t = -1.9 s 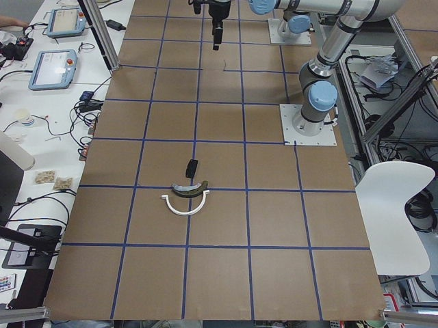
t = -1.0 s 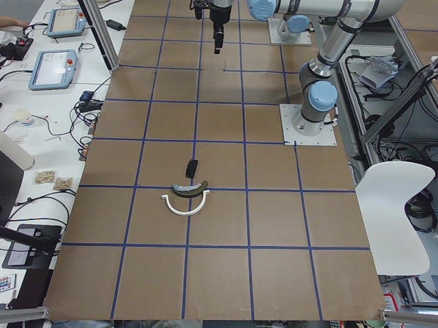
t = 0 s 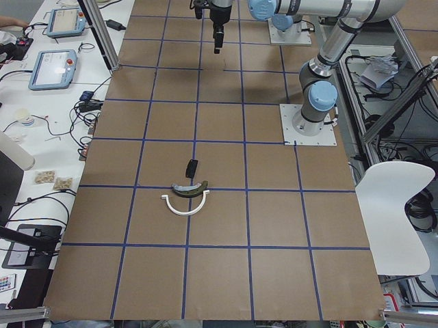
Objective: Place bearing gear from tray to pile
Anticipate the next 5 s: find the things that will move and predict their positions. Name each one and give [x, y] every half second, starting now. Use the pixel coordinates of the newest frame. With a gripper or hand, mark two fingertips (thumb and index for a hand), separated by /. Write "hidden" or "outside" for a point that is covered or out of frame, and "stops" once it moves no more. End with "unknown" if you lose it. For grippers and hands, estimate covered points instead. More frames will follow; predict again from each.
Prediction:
robot's right gripper: outside outside outside outside outside outside outside outside outside [194, 6]/[195, 4] [199, 33]/[200, 31]

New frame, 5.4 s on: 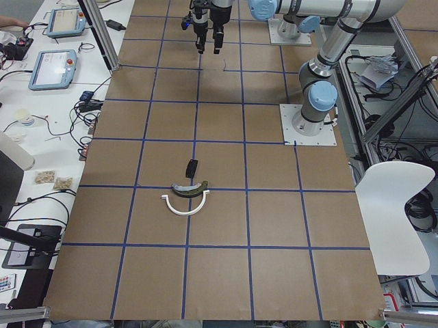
small black bearing gear: [201, 53] [202, 61] [203, 68] [203, 68] [203, 68] [203, 68] [203, 68] [203, 68] hidden hidden hidden
robot's left gripper: [216, 55]/[215, 41] [216, 54]/[215, 41] [216, 54]/[215, 41] [215, 56]/[213, 42] [206, 54]/[204, 40] [203, 61]/[202, 49] [202, 67]/[199, 56] [206, 71]/[204, 60] [207, 73]/[205, 63] [205, 74]/[204, 64] [203, 72]/[203, 65]
robot's right gripper: [203, 55]/[204, 53] [206, 68]/[206, 66] [199, 56]/[202, 49] [194, 17]/[195, 8] outside outside outside outside outside outside outside

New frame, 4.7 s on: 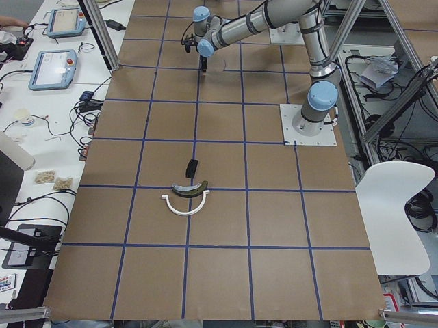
small black bearing gear: hidden hidden hidden [200, 73] [197, 98] [195, 122] [191, 141] [187, 158] stops
robot's left gripper: [205, 73]/[204, 64] [203, 73]/[202, 65] [203, 72]/[203, 69] [200, 67]/[200, 64] [194, 79]/[194, 76] [196, 123]/[196, 119] [191, 154]/[192, 150] [190, 160]/[191, 156] [184, 160]/[185, 156] [184, 163]/[186, 154] [177, 156]/[181, 142]
robot's right gripper: outside outside outside [202, 12]/[202, 10] [204, 27]/[205, 25] [207, 59]/[208, 56] [209, 69]/[211, 66] [200, 55]/[205, 46] [204, 15]/[207, 5] outside outside

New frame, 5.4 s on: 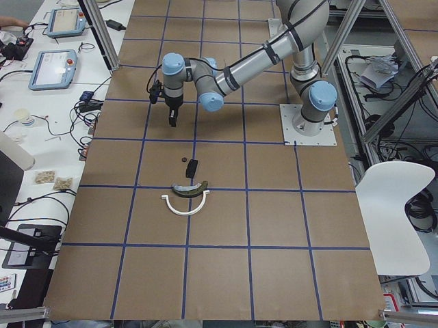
small black bearing gear: hidden hidden [208, 71] hidden hidden hidden hidden hidden [196, 89] [189, 126] [185, 151]
human hand: [25, 27]/[30, 26] [25, 27]/[30, 26] [25, 27]/[30, 26] [25, 27]/[30, 26] [25, 27]/[30, 26] [25, 27]/[30, 26] [25, 27]/[30, 26] [25, 27]/[30, 26] [26, 26]/[30, 25] [27, 23]/[31, 21] [16, 17]/[22, 16]
robot's left gripper: [174, 125]/[176, 114] [182, 100]/[179, 87] [193, 81]/[192, 68] [206, 76]/[205, 65] [209, 76]/[208, 67] [209, 78]/[207, 70] [209, 77]/[208, 72] [206, 75]/[206, 72] [195, 87]/[196, 84] [189, 126]/[190, 122] [187, 157]/[189, 153]

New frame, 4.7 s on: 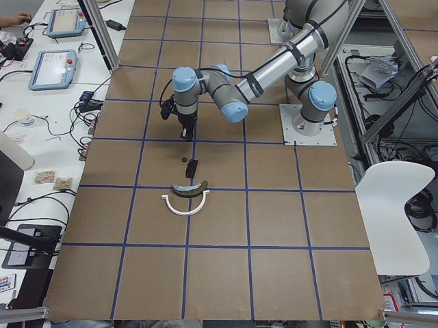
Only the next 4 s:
small black bearing gear: [187, 139] [184, 153] [181, 161] [179, 166] stops
robot's left gripper: [189, 141]/[191, 137] [186, 161]/[188, 157] [181, 166]/[183, 161] [181, 167]/[183, 162] [175, 152]/[180, 138] [177, 94]/[182, 80] [202, 53]/[204, 40] [204, 58]/[204, 43] [209, 62]/[208, 48]

